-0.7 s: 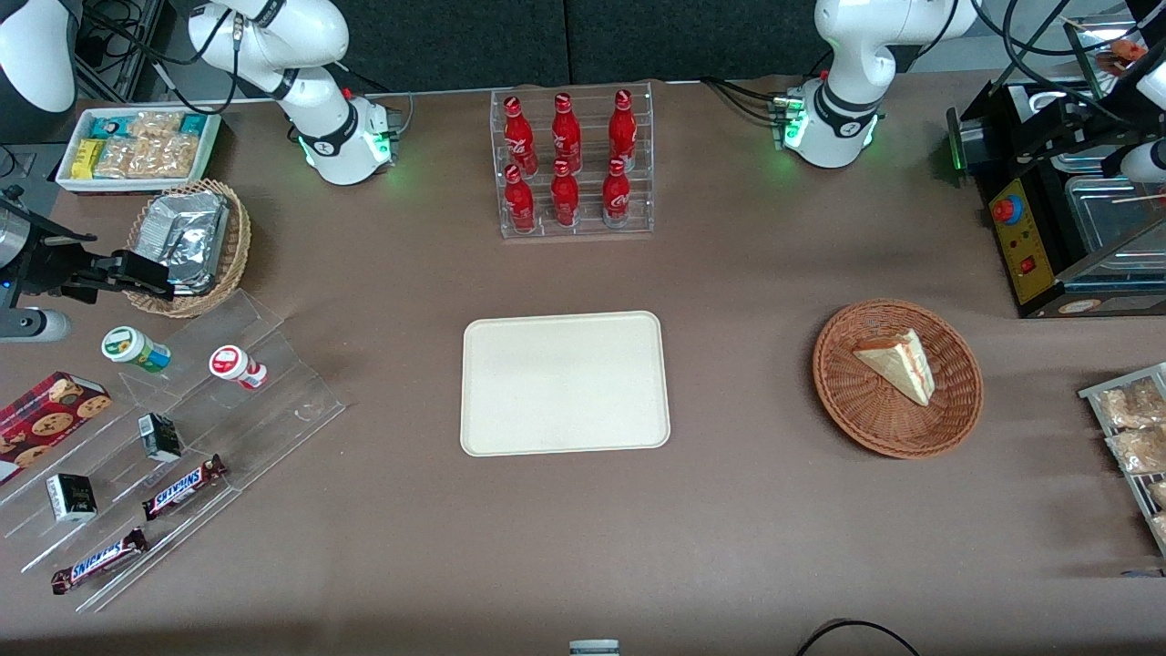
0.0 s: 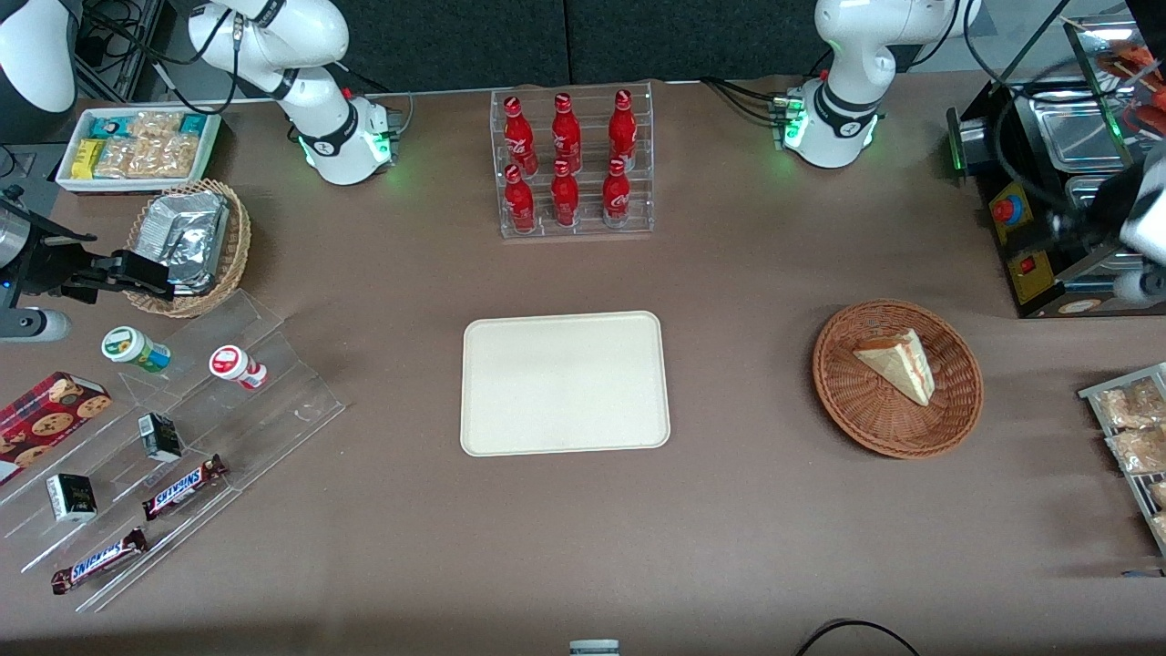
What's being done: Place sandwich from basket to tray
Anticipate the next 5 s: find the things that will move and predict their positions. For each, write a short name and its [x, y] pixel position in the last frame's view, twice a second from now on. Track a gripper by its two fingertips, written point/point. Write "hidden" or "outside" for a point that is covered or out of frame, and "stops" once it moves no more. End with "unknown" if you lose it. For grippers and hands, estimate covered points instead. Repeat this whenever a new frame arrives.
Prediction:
triangular sandwich: [898, 364] [898, 364] [898, 364] [898, 364] [898, 364] [898, 364] [898, 366] [904, 360] [865, 344] [785, 344] [687, 355]
gripper: [1010, 251]/[1085, 237] [991, 337]/[1040, 301] [944, 368]/[973, 327] [916, 376]/[937, 334] [899, 377]/[919, 337] [895, 371]/[910, 341] [898, 362]/[903, 351] [904, 354]/[911, 343] [876, 332]/[886, 321] [782, 310]/[795, 302] [672, 323]/[686, 318]

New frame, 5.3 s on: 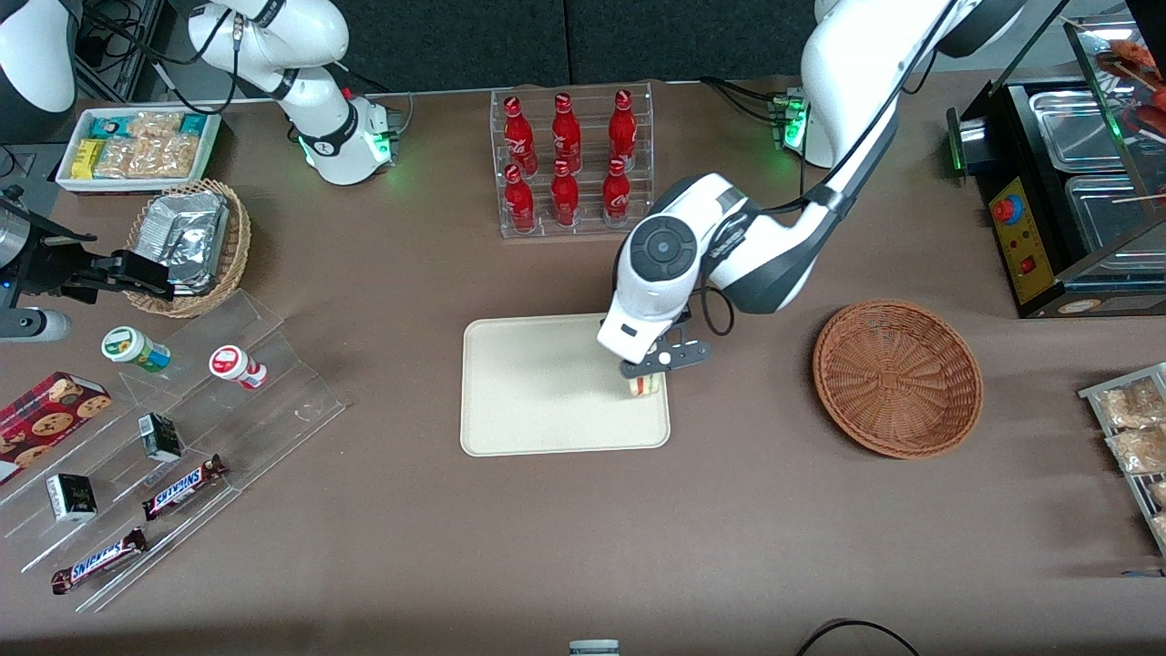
triangular sandwich: [643, 364] [617, 361] [604, 361] [599, 364] stops
gripper: [636, 338]/[650, 334] [610, 335]/[623, 332] [597, 340]/[610, 337] [592, 349]/[605, 347] [580, 353]/[607, 348] [570, 362]/[619, 352] [617, 343]/[673, 319] [732, 299]/[794, 268] [863, 270]/[933, 244] [1023, 201]/[1101, 191] [1015, 186]/[1093, 181]

